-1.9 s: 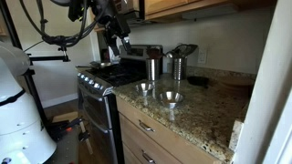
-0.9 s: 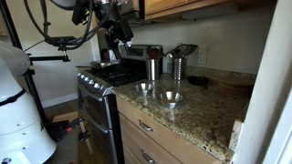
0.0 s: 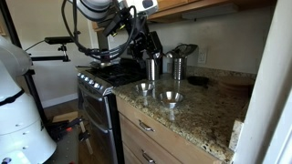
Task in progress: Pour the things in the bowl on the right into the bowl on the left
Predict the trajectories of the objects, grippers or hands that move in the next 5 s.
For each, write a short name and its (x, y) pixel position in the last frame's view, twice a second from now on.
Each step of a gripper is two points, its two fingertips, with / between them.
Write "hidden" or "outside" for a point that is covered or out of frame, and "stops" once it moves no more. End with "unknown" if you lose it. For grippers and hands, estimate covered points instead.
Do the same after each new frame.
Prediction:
gripper: (158, 64)/(144, 67) (170, 77)/(156, 77) (182, 85)/(167, 84) (187, 98)/(172, 95) (187, 105)/(172, 102) (186, 108)/(173, 104) (182, 108)/(177, 107) (182, 107)/(179, 106) (182, 106)/(179, 105) (185, 101)/(181, 100) (187, 98)/(181, 97)

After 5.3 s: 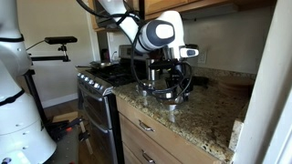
steel bowl: (171, 101) (171, 101) (171, 101) (171, 101) (171, 101) (171, 101) (171, 101) (171, 101) (171, 99) (172, 97) (170, 95)
gripper: (187, 100)/(177, 98) (186, 104)/(171, 100) (186, 105)/(171, 101) (186, 107)/(172, 103) (185, 109)/(171, 104) (183, 111)/(172, 107) (180, 111)/(176, 109) (182, 108)/(179, 107) (185, 104)/(183, 103) (183, 100)/(182, 100) (179, 98)/(178, 98)

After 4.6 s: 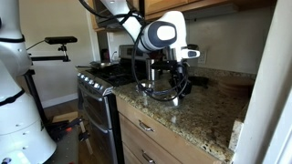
steel bowl: (172, 97) (169, 94) (166, 90) (161, 85) (156, 80) (152, 77) (149, 76) (149, 75) (150, 75) (151, 74) (153, 73)
gripper: (182, 100)/(181, 99) (178, 98)/(177, 97) (178, 91)/(177, 91) (174, 81)/(173, 81) (167, 78)/(166, 78) (164, 75)/(163, 75) (160, 71)/(159, 72) (158, 70)/(157, 70) (159, 68)/(158, 69) (160, 67)/(159, 68) (161, 65)/(160, 65)

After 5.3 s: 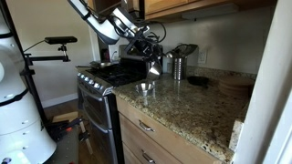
steel bowl: (154, 72) (152, 72) (149, 73) (149, 72) (149, 71) (149, 71) stops
gripper: (161, 64)/(160, 64) (157, 63)/(157, 64) (154, 65)/(154, 66) (155, 64)/(154, 65) (154, 63)/(154, 64) (153, 61)/(153, 62) (152, 61)/(152, 62) (151, 59)/(151, 60) stops

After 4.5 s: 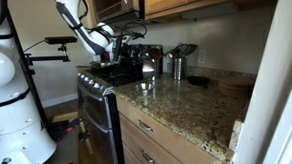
steel bowl: (148, 69) (148, 69) (148, 68) (147, 69) (155, 69) (163, 69) (165, 75) (167, 82) (167, 86) (166, 90) (165, 95)
gripper: (151, 59)/(151, 60) (150, 59)/(150, 60) (150, 58)/(150, 59) (149, 59)/(148, 60) (157, 60)/(156, 61) (166, 59)/(166, 61) (171, 67)/(171, 68) (176, 74)/(176, 75) (176, 81)/(176, 81) (175, 87)/(175, 88) (173, 94)/(172, 94)

